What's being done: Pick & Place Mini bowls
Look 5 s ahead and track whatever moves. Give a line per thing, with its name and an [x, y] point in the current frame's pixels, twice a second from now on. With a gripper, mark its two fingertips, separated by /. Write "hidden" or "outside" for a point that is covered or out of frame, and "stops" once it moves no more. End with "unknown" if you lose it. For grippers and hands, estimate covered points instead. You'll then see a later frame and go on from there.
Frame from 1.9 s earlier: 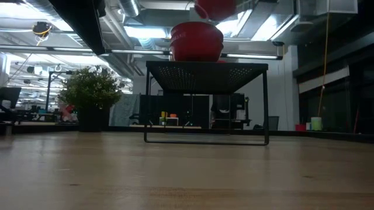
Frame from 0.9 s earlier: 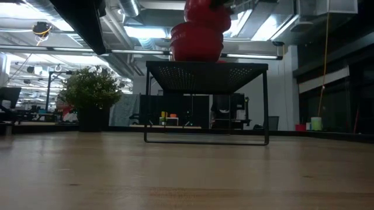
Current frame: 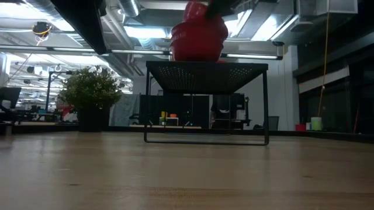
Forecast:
red mini bowl: [205, 22] [200, 27] [198, 31] stops
robot's left gripper: [103, 55]/[101, 52] [104, 55]/[102, 52] [104, 55]/[102, 52] [104, 55]/[102, 52] [104, 55]/[102, 52] [107, 53]/[105, 50] [110, 51]/[107, 47] [106, 52]/[104, 48] [104, 52]/[102, 47] [116, 42]/[113, 36] outside
robot's right gripper: [205, 13]/[205, 13] [199, 17]/[199, 18] [199, 9]/[200, 12] outside outside outside outside outside outside outside outside

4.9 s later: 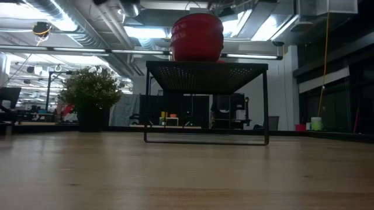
red mini bowl: hidden [360, 76] [308, 29] [261, 9] [231, 5] [202, 1] [202, 7] [203, 13] [203, 17] [201, 17] [198, 25]
robot's left gripper: [133, 8]/outside outside outside [79, 14]/[79, 14] [68, 16]/[68, 16] [65, 36]/[65, 36] [65, 38]/[65, 38] [83, 47]/[83, 47] [72, 38]/[71, 37] [73, 37]/[72, 37] [76, 29]/[76, 28]
robot's right gripper: outside outside outside outside outside outside outside outside outside/[200, 1] [193, 1]/[194, 3] [183, 5]/[185, 8]

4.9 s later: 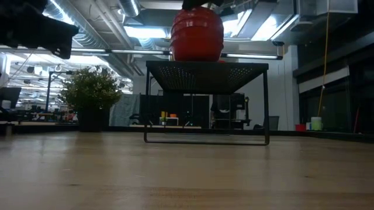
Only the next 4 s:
robot's left gripper: [77, 31]/[76, 30] [73, 29]/[72, 28] [63, 38]/[62, 37] [67, 39]/[67, 39] stops
robot's right gripper: [184, 6]/[185, 8] [187, 3]/[189, 6] outside outside outside outside [343, 26]/[334, 34] [339, 35]/[331, 42] [335, 5]/[327, 13]

